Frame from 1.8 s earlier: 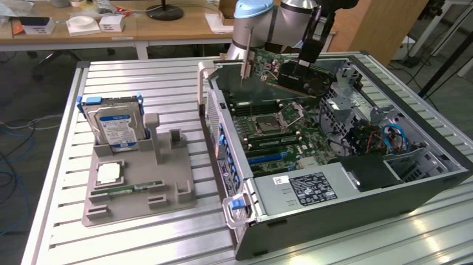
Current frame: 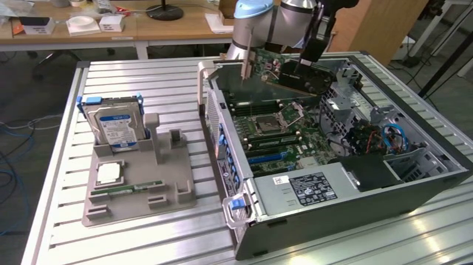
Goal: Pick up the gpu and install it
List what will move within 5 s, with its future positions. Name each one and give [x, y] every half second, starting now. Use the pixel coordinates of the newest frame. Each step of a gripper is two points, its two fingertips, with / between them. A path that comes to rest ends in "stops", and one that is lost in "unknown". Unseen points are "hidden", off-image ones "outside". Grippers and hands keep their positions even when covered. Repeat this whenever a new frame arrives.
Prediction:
gripper: [299, 69]/[299, 73] [300, 68]/[300, 73] [301, 68]/[301, 73] [302, 68]/[302, 73] [303, 68]/[303, 73] [304, 68]/[305, 73] [304, 68]/[306, 74] stops

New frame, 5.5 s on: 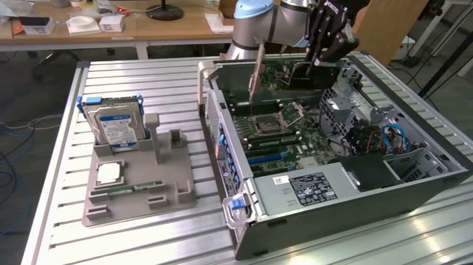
graphics card: [294, 77] [294, 77] [294, 78] [293, 79] [292, 82] [291, 84] [290, 87] [290, 88] [290, 89] stops
gripper: [306, 69]/[309, 74] [306, 69]/[309, 74] [306, 69]/[309, 74] [305, 71]/[309, 76] [304, 74]/[307, 80] [303, 77]/[306, 82] [301, 79]/[304, 84] [301, 80]/[304, 85] stops

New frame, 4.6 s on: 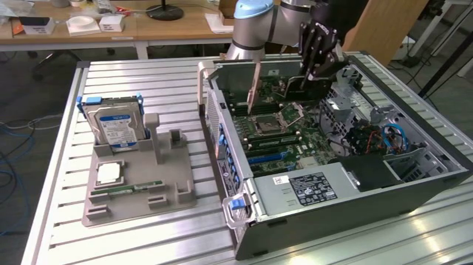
graphics card: [290, 90] [289, 92] [288, 94] [287, 96] [287, 98] [287, 100] [286, 102] [286, 104] stops
gripper: [300, 82]/[303, 87] [300, 83]/[303, 89] [299, 85]/[302, 91] [298, 88]/[301, 93] [297, 89]/[301, 94] [297, 91]/[300, 96] [296, 92]/[299, 98] [296, 94]/[299, 99] [295, 95]/[298, 101] stops

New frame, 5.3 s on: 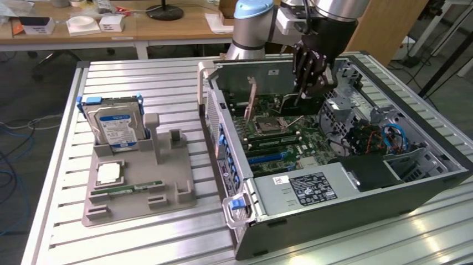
graphics card: [285, 107] [285, 108] [285, 109] [284, 111] [284, 113] [283, 115] [283, 118] [282, 120] [281, 122] [279, 124] [278, 126]
gripper: [294, 98]/[297, 104] [294, 98]/[297, 104] [294, 99]/[297, 105] [294, 101]/[297, 107] [294, 103]/[297, 109] [294, 105]/[297, 111] [294, 107]/[296, 113] [293, 109]/[296, 115] [291, 111]/[294, 117] [289, 113]/[292, 119] [288, 115]/[291, 120]

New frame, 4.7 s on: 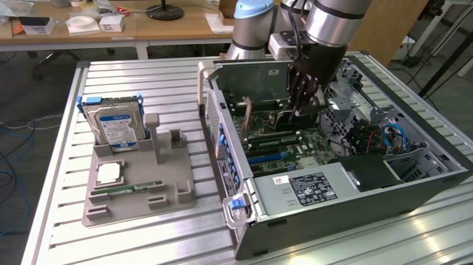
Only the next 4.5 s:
graphics card: [279, 124] [278, 127] [277, 129] [277, 131] [277, 134] [276, 137] [275, 139] [274, 142] [273, 144] [273, 146]
gripper: [288, 114]/[291, 119] [288, 116]/[290, 121] [287, 118]/[290, 124] [287, 121]/[290, 127] [287, 124]/[289, 130] [286, 127]/[288, 132] [285, 130]/[288, 135] [284, 132]/[287, 138] [283, 134]/[285, 140] [281, 137]/[284, 142]

